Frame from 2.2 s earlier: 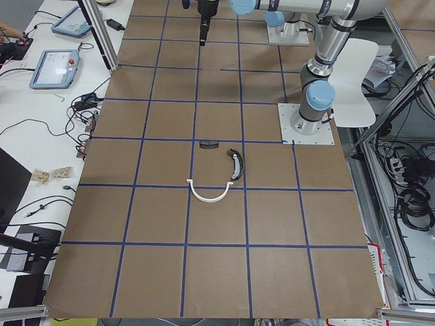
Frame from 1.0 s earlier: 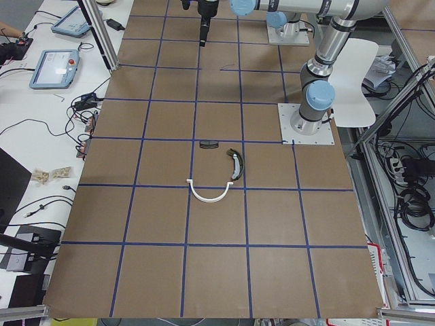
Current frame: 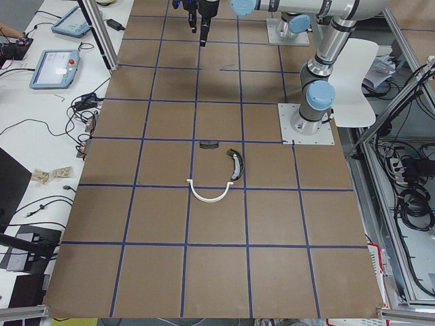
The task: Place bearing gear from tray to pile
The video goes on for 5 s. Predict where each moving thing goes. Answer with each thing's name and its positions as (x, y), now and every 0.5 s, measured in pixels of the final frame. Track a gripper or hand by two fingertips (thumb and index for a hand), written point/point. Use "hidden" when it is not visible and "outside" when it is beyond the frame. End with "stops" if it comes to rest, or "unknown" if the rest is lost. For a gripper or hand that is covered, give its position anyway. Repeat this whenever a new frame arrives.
small black bearing gear: (194, 31) (206, 54) (211, 63) (215, 71) (217, 75) (217, 75) (217, 75) (217, 75) (216, 75) (207, 87) (198, 99)
robot's left gripper: (202, 47)/(204, 34) (202, 47)/(204, 34) (202, 48)/(204, 35) (203, 60)/(205, 47) (206, 80)/(208, 67) (215, 76)/(215, 65) (218, 77)/(218, 67) (218, 81)/(218, 71) (218, 79)/(218, 75) (209, 79)/(209, 75) (199, 94)/(199, 90)
robot's right gripper: (197, 34)/(197, 32) (209, 58)/(210, 56) (219, 70)/(220, 68) (219, 74)/(220, 69) (205, 52)/(210, 45) (199, 17)/(204, 10) outside outside outside outside outside

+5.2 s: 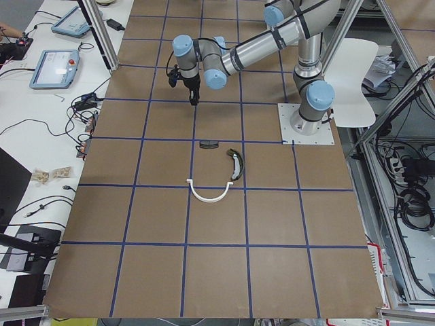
small black bearing gear: (194, 103) (196, 136) (199, 150) (202, 153) stops
robot's left gripper: (198, 104)/(198, 100) (199, 138)/(201, 133) (203, 155)/(203, 150) (201, 157)/(202, 144) (198, 126)/(199, 110) (201, 79)/(200, 65) (207, 56)/(208, 43) (207, 54)/(208, 40) (206, 54)/(208, 40) (206, 56)/(207, 43) (208, 59)/(209, 46)
robot's right gripper: outside outside outside outside outside (201, 7)/(202, 5) (205, 33)/(206, 31) (216, 58)/(217, 56) (219, 72)/(221, 70) (212, 71)/(217, 65) (203, 47)/(209, 41)

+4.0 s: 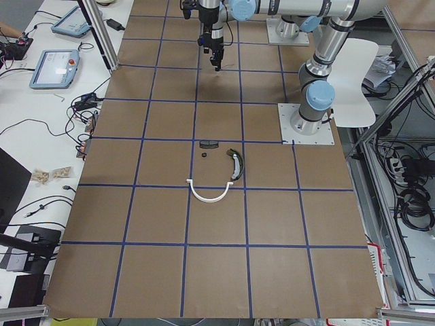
small black bearing gear: (217, 69) (217, 71) (218, 73) (218, 74) (218, 74) (218, 73) (217, 73) (206, 73) (202, 101) (200, 133) (199, 147)
human hand: (20, 37)/(25, 35) (20, 37)/(25, 35) (20, 37)/(25, 35) (19, 37)/(25, 35) (18, 38)/(23, 36) (15, 39)/(20, 39) (12, 41)/(17, 41) (13, 41)/(17, 40) stops
robot's left gripper: (206, 54)/(208, 40) (206, 56)/(207, 43) (208, 59)/(209, 46) (213, 69)/(213, 57) (220, 77)/(219, 66) (219, 79)/(219, 69) (219, 77)/(219, 73) (207, 74)/(207, 71) (199, 99)/(199, 96) (201, 136)/(201, 132) (198, 158)/(199, 153)
robot's right gripper: (219, 72)/(221, 70) (213, 71)/(218, 66) (203, 49)/(209, 42) (211, 25)/(216, 17) (219, 11)/(223, 3) (218, 5)/outside outside outside outside outside outside

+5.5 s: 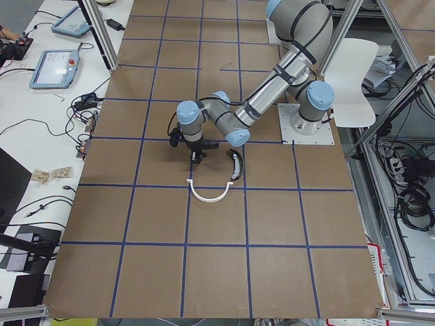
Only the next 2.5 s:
robot's left gripper: (198, 163)/(200, 155) (199, 162)/(202, 145) (198, 129)/(199, 113) (199, 80)/(197, 66) (194, 54)/(195, 41) (194, 51)/(195, 38)

